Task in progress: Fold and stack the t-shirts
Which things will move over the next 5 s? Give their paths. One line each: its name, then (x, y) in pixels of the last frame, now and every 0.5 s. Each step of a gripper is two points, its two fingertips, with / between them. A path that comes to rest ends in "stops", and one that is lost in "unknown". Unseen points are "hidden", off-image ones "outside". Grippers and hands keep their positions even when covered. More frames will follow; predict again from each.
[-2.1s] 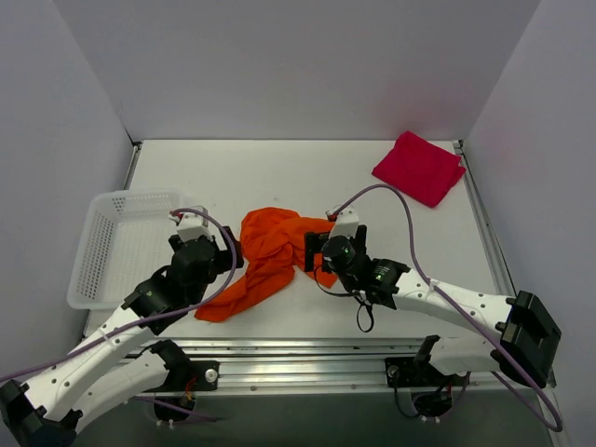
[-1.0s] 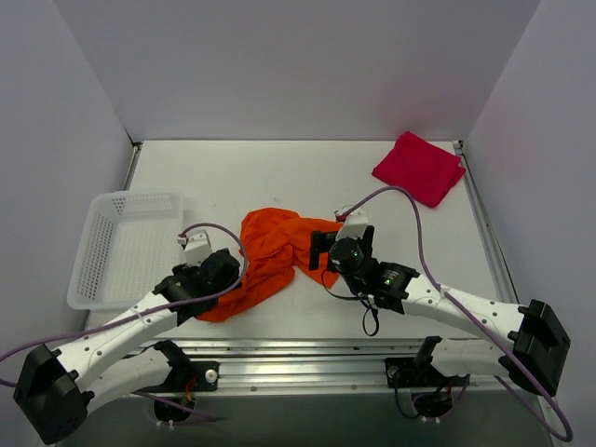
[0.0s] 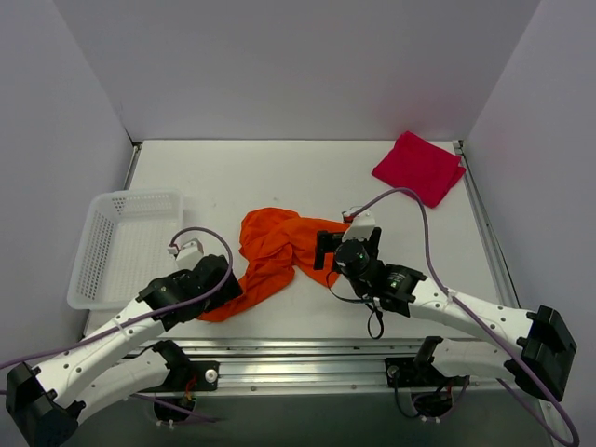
orange t-shirt: (275, 257) (275, 257) (275, 257) (275, 252) (276, 246) (277, 243) (277, 243) (277, 242) (277, 233) (286, 223) (285, 201)
robot's left gripper: (206, 303)/(236, 288) (205, 317)/(232, 299) (203, 309)/(227, 289) (214, 291)/(214, 291) (202, 247)/(202, 247) (185, 226)/(185, 226) (186, 228)/(186, 228) (186, 229)/(186, 229) (177, 213)/(177, 213) (191, 185)/(191, 185) (174, 125)/(174, 125)
robot's right gripper: (316, 247)/(352, 245) (319, 248)/(355, 245) (318, 250)/(353, 247) (316, 254)/(351, 251) (306, 277)/(338, 272) (304, 279)/(336, 275) (303, 278)/(322, 275) (312, 276)/(314, 276) (364, 198)/(367, 199) (388, 182)/(391, 183) (416, 135)/(419, 135)

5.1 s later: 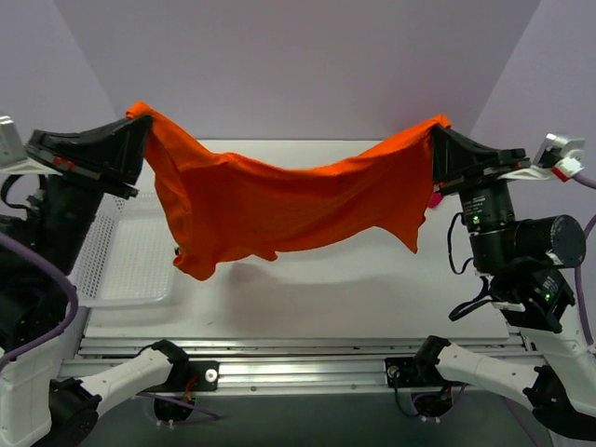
orange t-shirt: (284, 196) (293, 207) (303, 234) (305, 235) (305, 235) (299, 235) (283, 235) (275, 235) (275, 235) (279, 235) (287, 235)
robot's left gripper: (153, 110)/(153, 110) (199, 88)/(199, 88) (241, 161)/(256, 158) (217, 125)/(241, 118) (251, 184)/(277, 179) (254, 219)/(278, 213) (215, 221)/(239, 211) (231, 210)/(256, 202) (219, 168)/(245, 158) (220, 182)/(243, 172) (226, 178)/(248, 168)
robot's right gripper: (431, 121)/(434, 121) (393, 108)/(396, 109) (369, 161)/(392, 170) (377, 127)/(405, 140) (380, 146)/(392, 152) (403, 162)/(405, 162) (414, 162)/(415, 163) (386, 159)/(387, 160) (348, 188)/(350, 189) (373, 203)/(374, 204) (361, 190)/(382, 203)

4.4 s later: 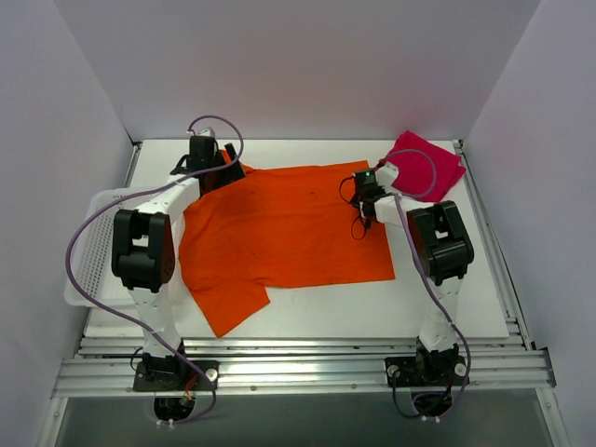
orange t-shirt: (277, 235) (285, 235) (293, 235) stops
robot's left gripper: (220, 184)/(244, 174) (222, 179)/(245, 169) (239, 192)/(251, 186) (263, 209)/(264, 208) (262, 211)/(262, 211) (253, 166)/(261, 163) (255, 176)/(264, 171) (257, 171)/(266, 167) (260, 155)/(269, 151) (251, 116)/(264, 105) (242, 117)/(242, 117)
robot's right gripper: (361, 202)/(363, 202) (373, 197)/(386, 206) (310, 137)/(327, 142) (287, 171)/(289, 172) (265, 173)/(266, 173) (293, 182)/(321, 186) (310, 194)/(337, 199) stops

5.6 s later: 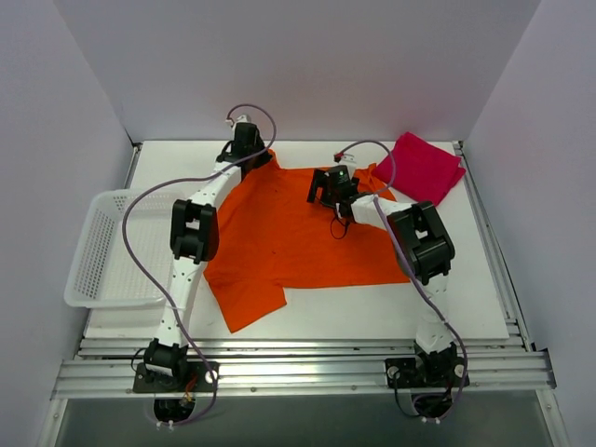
orange t-shirt: (296, 234) (297, 233) (297, 232) (294, 230) (287, 224) (282, 219) stops
robot's left gripper: (270, 156)/(270, 156) (277, 158)/(277, 158) (274, 153)/(274, 153) (250, 159)/(250, 159) (228, 155)/(242, 144) (221, 123)/(240, 111) (255, 185)/(279, 186) (255, 257)/(285, 250) (216, 303)/(245, 288) (206, 323)/(235, 307) (221, 322)/(249, 307)
robot's right gripper: (312, 194)/(337, 198) (315, 192)/(340, 197) (316, 190)/(341, 196) (317, 190)/(342, 195) (318, 189)/(343, 195) (313, 186)/(338, 191) (343, 161)/(378, 172) (391, 216)/(422, 234) (395, 229)/(424, 249) stops

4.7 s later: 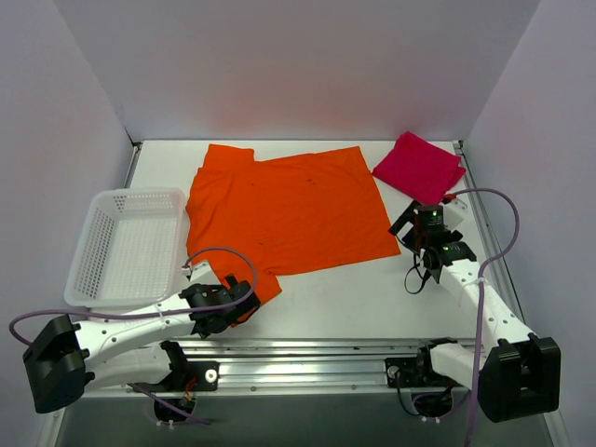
orange t-shirt: (282, 219) (282, 219) (282, 219) (282, 219) (282, 219) (282, 219) (287, 221) (298, 225) (303, 226) (304, 222) (303, 215)
robot's left gripper: (211, 322)/(240, 306) (222, 320)/(246, 306) (238, 308)/(238, 308) (233, 298)/(233, 298) (232, 296)/(232, 296) (230, 295)/(230, 295) (230, 295)/(230, 295) (230, 290)/(230, 290) (246, 275)/(246, 275) (240, 255)/(240, 255) (241, 230)/(241, 230)
robot's right gripper: (397, 227)/(426, 248) (398, 227)/(426, 248) (401, 227)/(428, 249) (398, 252)/(421, 276) (390, 248)/(407, 267) (390, 238)/(400, 249) (401, 251)/(402, 252) (420, 251)/(421, 252) (417, 259)/(418, 260) (414, 245)/(415, 246) (408, 228)/(410, 230)

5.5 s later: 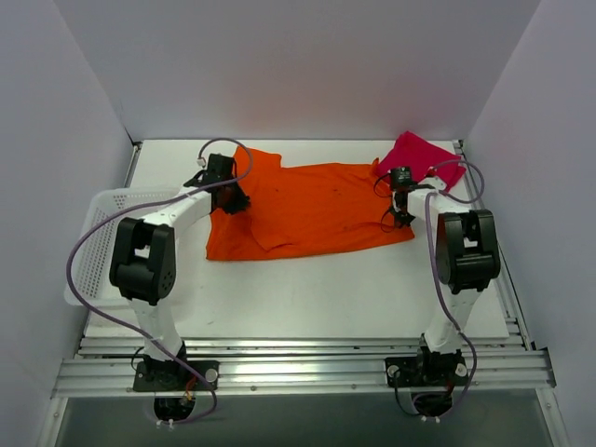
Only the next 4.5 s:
robot's left gripper: (245, 208)/(249, 206) (231, 209)/(246, 197) (216, 206)/(234, 195) (235, 242)/(238, 240) (239, 238)/(239, 238) stops
robot's right gripper: (403, 219)/(404, 220) (402, 202)/(421, 223) (318, 180)/(346, 194) (268, 203)/(296, 208) (257, 231)/(286, 235) (255, 237)/(283, 242) (253, 238)/(280, 243) (257, 238)/(279, 243) (269, 238)/(271, 238) (288, 214)/(290, 215)

